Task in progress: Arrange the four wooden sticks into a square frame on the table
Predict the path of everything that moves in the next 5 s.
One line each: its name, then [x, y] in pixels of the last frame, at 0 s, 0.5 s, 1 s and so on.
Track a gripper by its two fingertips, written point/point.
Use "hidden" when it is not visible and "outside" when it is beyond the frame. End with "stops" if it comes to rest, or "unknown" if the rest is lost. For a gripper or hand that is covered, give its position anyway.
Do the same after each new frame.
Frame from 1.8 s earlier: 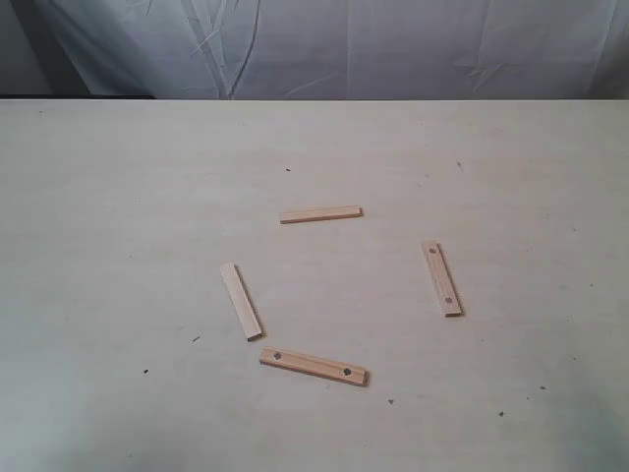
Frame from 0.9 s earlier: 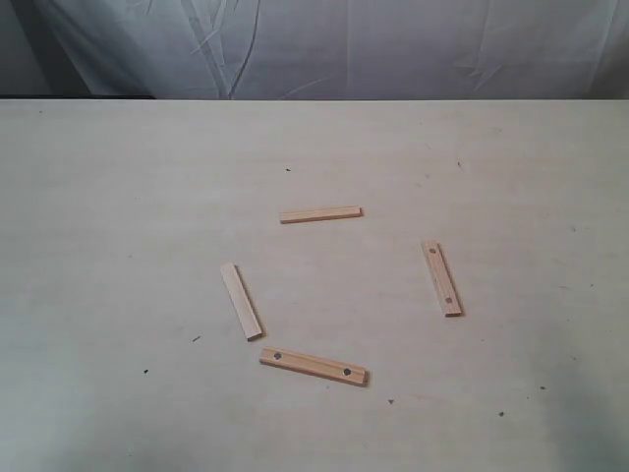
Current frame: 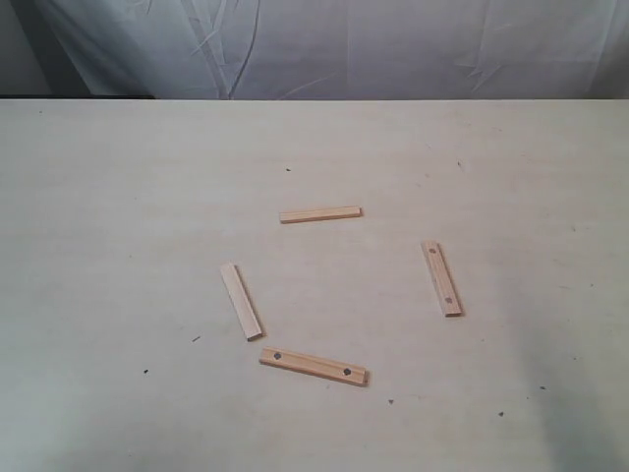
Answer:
wooden stick with two dots: [442, 278] [442, 278] [442, 278] [442, 278] [442, 278] [444, 275] [390, 236] [355, 219] [357, 226] [358, 230] [359, 232]
robot's right gripper: outside outside [615, 204]/[615, 204] [485, 227]/[485, 227] [430, 283]/[468, 281] [436, 284]/[454, 283] [369, 224]/[386, 222] [339, 225]/[356, 224] [349, 237]/[366, 237] [340, 230]/[371, 230] [256, 268]/[291, 260]

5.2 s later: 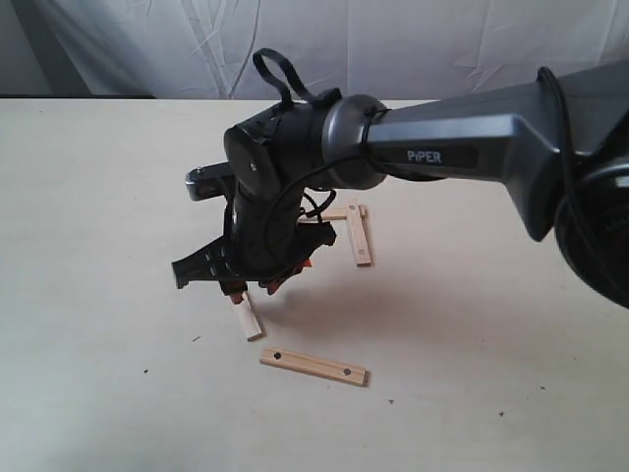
plain wooden stick: [241, 302] [246, 298] [288, 241] [304, 224] [305, 226] stops
robot's left gripper: outside outside outside outside outside outside outside outside outside outside [127, 277]/[127, 277]
robot's right gripper: [235, 298]/[271, 286] [236, 313]/[261, 304] [277, 247]/[294, 248] [297, 222]/[314, 224] [297, 236]/[314, 237] [290, 236]/[323, 237] [376, 225]/[376, 225] [496, 232]/[496, 232] [502, 223]/[503, 223] [513, 216]/[514, 216] [512, 202]/[512, 202]

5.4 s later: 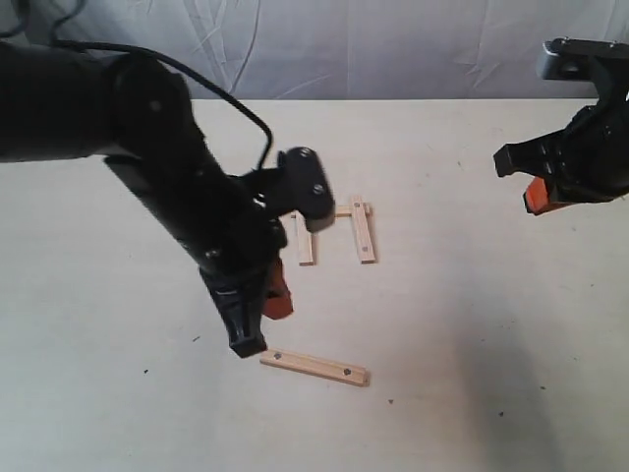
wooden stick with two dots: [313, 367] [313, 367] [320, 359] [326, 352] [334, 320] [342, 283] [350, 246] [343, 247] stops
robot's left gripper: [283, 313]/[283, 313] [326, 352]/[317, 384] [328, 342]/[318, 378] [324, 358]/[318, 379] [362, 226]/[360, 246] [356, 229]/[355, 246] [356, 241]/[355, 258] [348, 241]/[347, 257] [349, 240]/[348, 258] [325, 179]/[333, 195] [155, 65]/[156, 65]
robot's right gripper: [527, 207]/[527, 207] [511, 201]/[511, 201] [509, 201]/[510, 201] [508, 197]/[508, 197] [509, 179]/[510, 179] [511, 180]/[512, 180] [511, 179]/[512, 179] [511, 178]/[512, 178] [510, 178]/[511, 178] [507, 177]/[507, 177] [588, 159]/[588, 159]

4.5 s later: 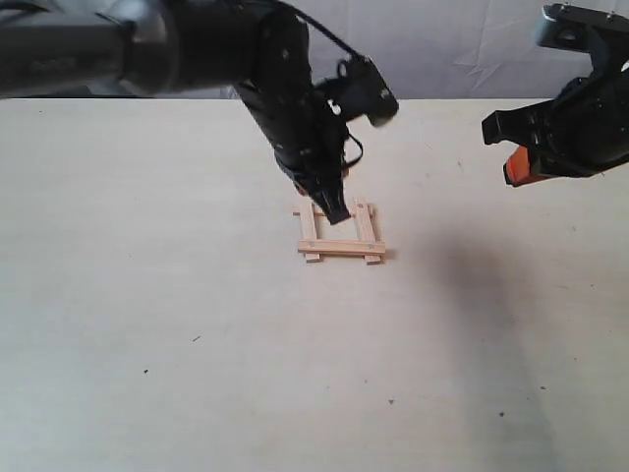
robot's left gripper: [325, 179]/[333, 195] [155, 65]/[156, 65] outside outside outside outside outside outside outside outside outside
robot's right gripper: [507, 177]/[507, 177] [588, 159]/[588, 159] outside outside outside outside stops

